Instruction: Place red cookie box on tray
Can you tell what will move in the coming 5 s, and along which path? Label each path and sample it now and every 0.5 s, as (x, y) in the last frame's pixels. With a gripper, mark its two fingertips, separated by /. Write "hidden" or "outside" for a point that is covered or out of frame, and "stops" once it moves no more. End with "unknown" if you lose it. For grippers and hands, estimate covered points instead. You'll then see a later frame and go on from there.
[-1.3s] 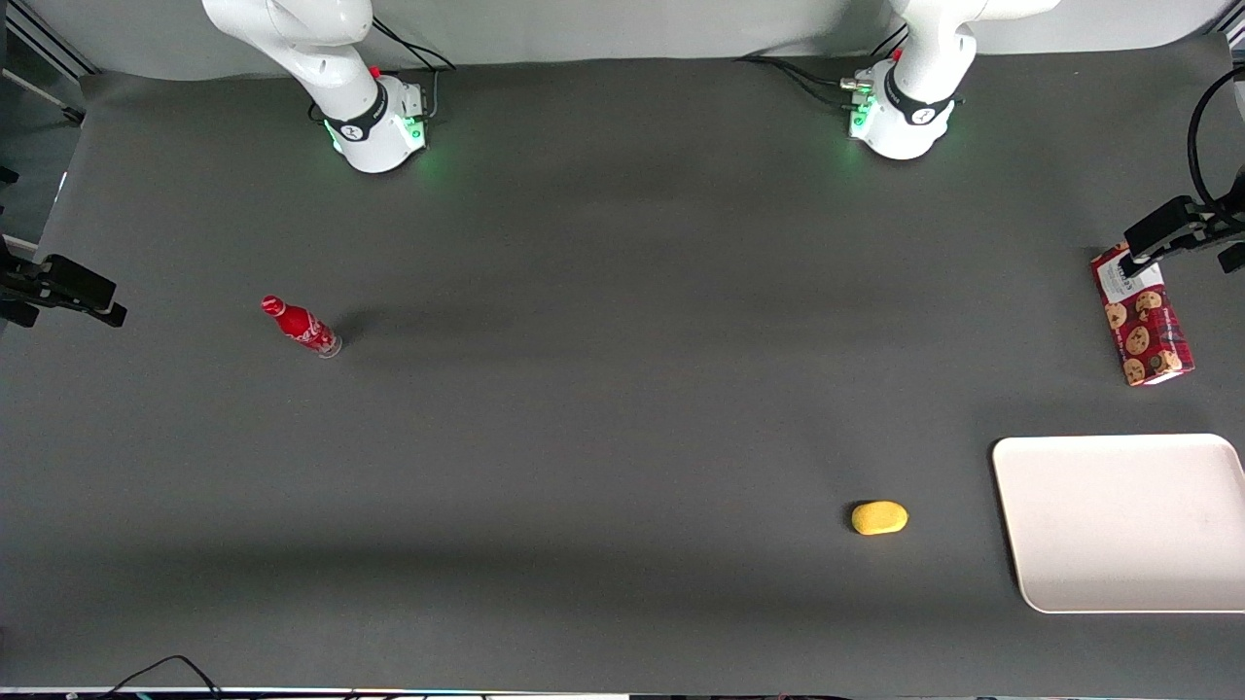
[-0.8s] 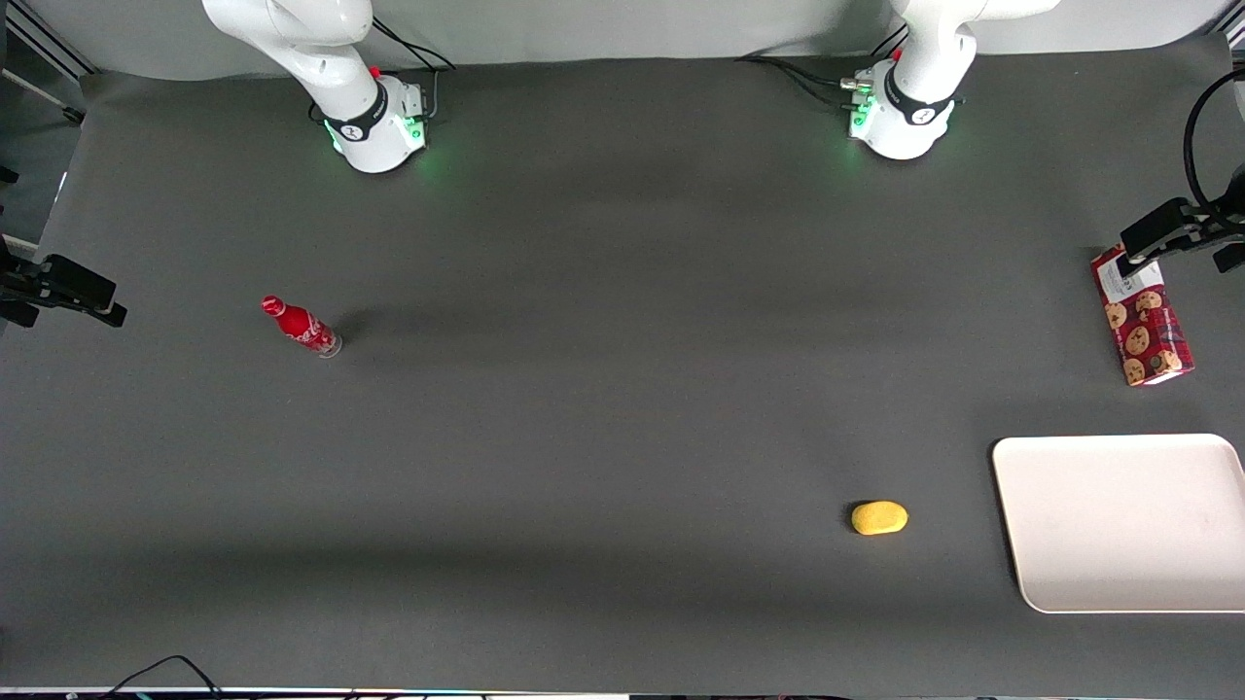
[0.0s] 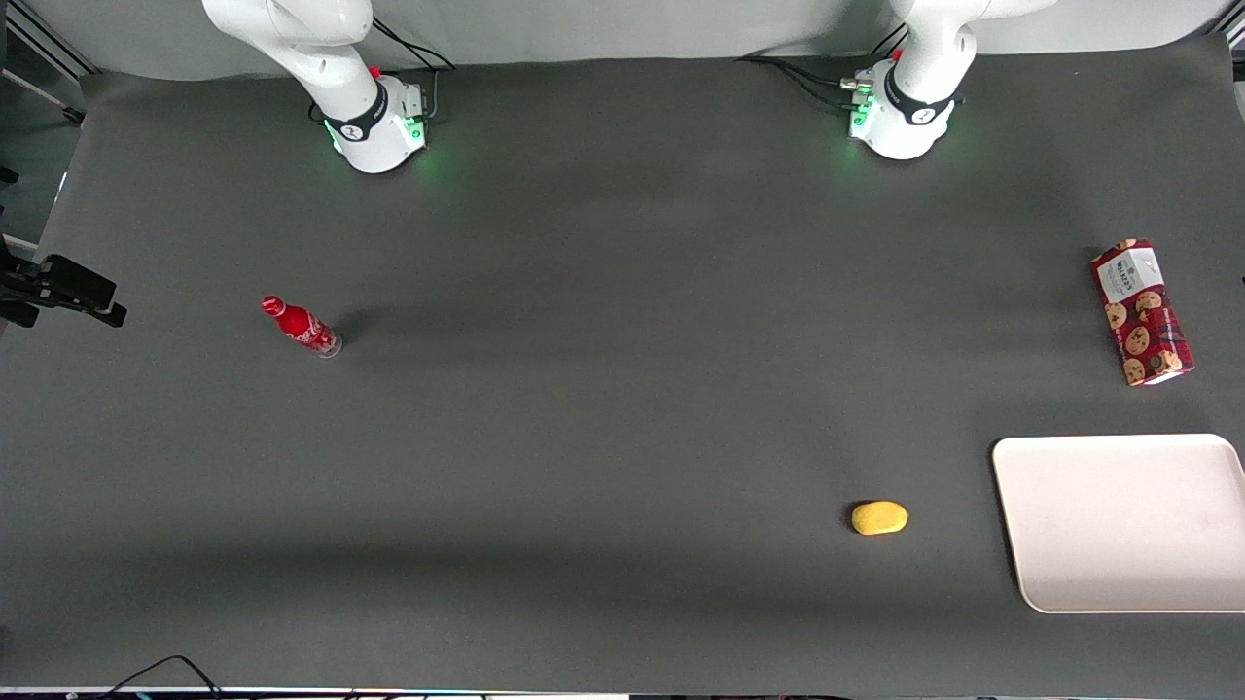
red cookie box: (1142, 313) (1142, 313) (1142, 313) (1142, 313) (1142, 313) (1142, 313) (1154, 320) (1206, 335) hidden (1243, 412) (1243, 449)
gripper: (1243, 286)/outside (1217, 301)/outside (1174, 309)/(1230, 304) (1139, 315)/(1191, 311) (1113, 316)/(1160, 311) (1116, 319)/(1142, 317) (1126, 322)/(1134, 322) (1187, 342)/(1194, 342) outside outside outside

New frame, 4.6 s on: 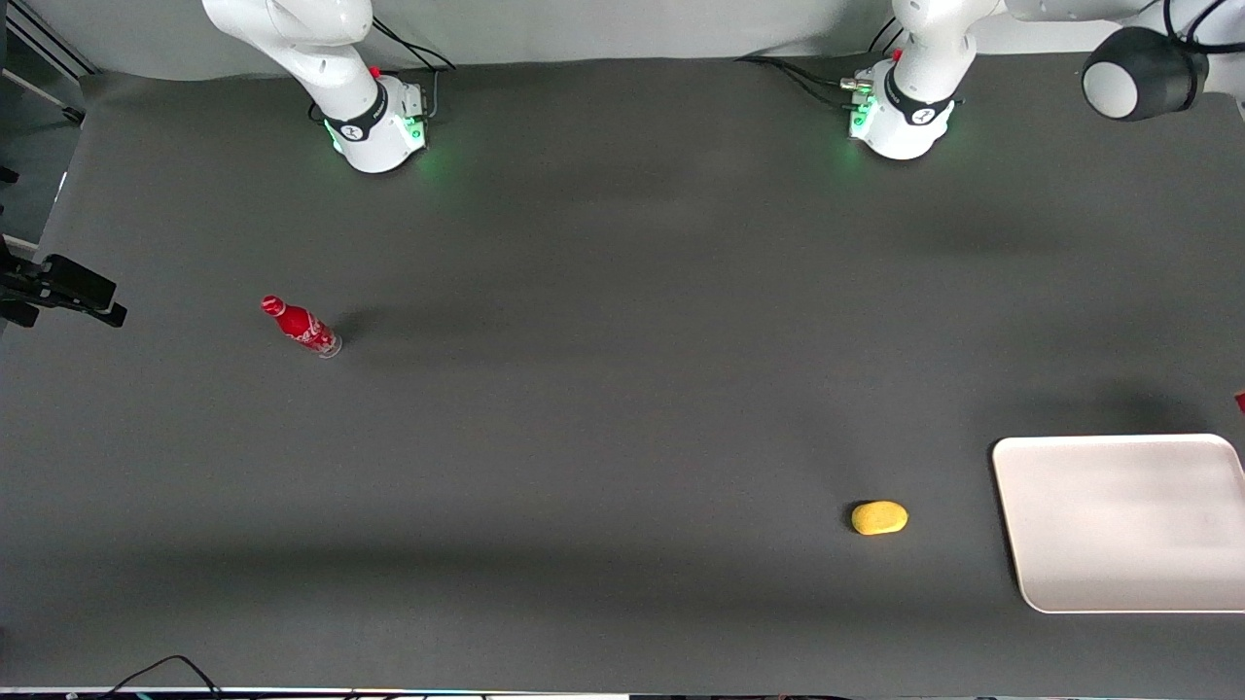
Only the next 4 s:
red cookie box: (1243, 412) (1243, 459) (1243, 488) (1239, 503) (1233, 513) stops
gripper: outside outside outside (1235, 507)/outside (1229, 507)/outside outside outside (1146, 332)/(1224, 324) (1111, 278)/(1198, 275)

